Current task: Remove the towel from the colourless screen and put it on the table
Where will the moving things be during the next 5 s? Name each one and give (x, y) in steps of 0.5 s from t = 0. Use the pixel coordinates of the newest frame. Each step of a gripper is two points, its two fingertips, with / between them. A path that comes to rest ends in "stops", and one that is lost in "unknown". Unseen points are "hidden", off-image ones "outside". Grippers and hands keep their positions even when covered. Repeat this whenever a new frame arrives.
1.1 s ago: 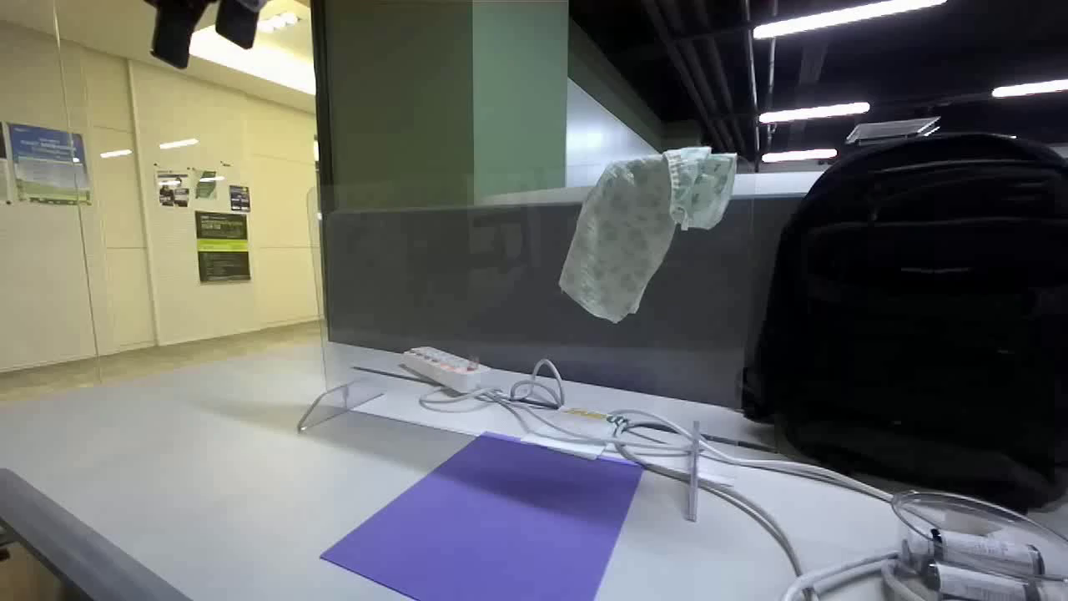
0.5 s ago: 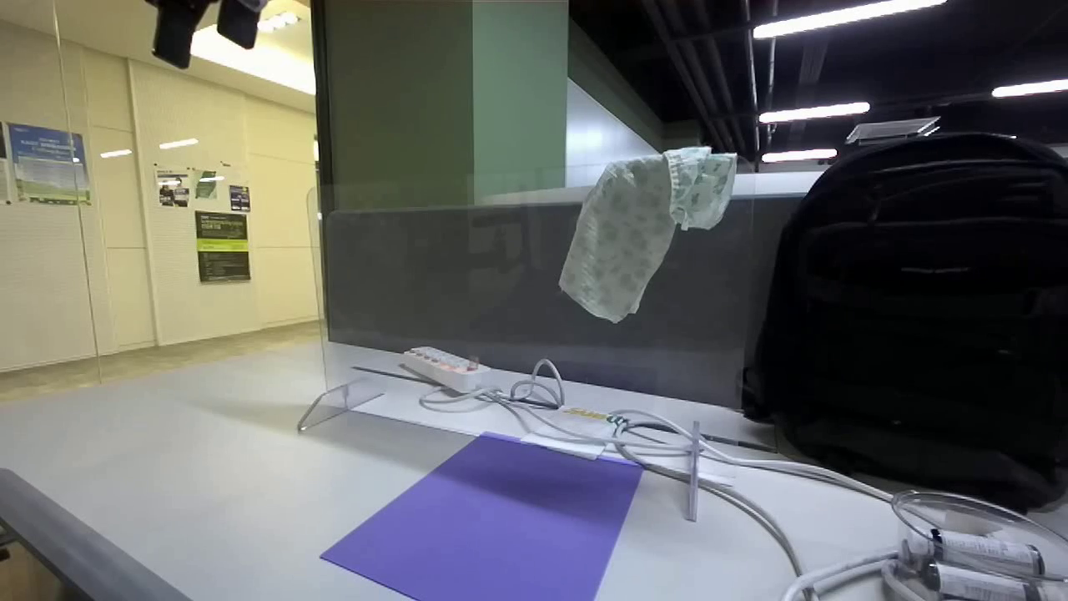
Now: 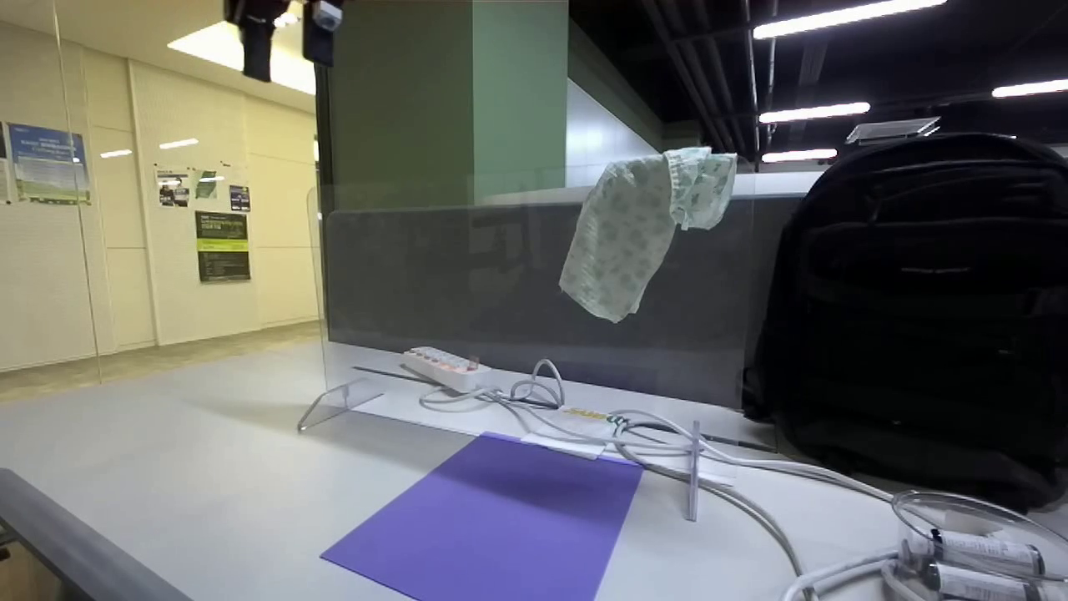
pale green patterned towel: (637, 224) (637, 224) (637, 224) (637, 224) (637, 224) (637, 224) (637, 224) (642, 225) (645, 227) (638, 235) (591, 258)
gripper: (318, 63)/(260, 78) (481, 71)/(424, 78) (515, 102)/(458, 100) (597, 95)/(537, 92) (659, 138)/(590, 137) (677, 138)/(607, 141) (708, 155)/(632, 160) (708, 191)/(647, 192) (674, 190)/(651, 189) (648, 202)/(646, 202) (577, 229)/(575, 229)

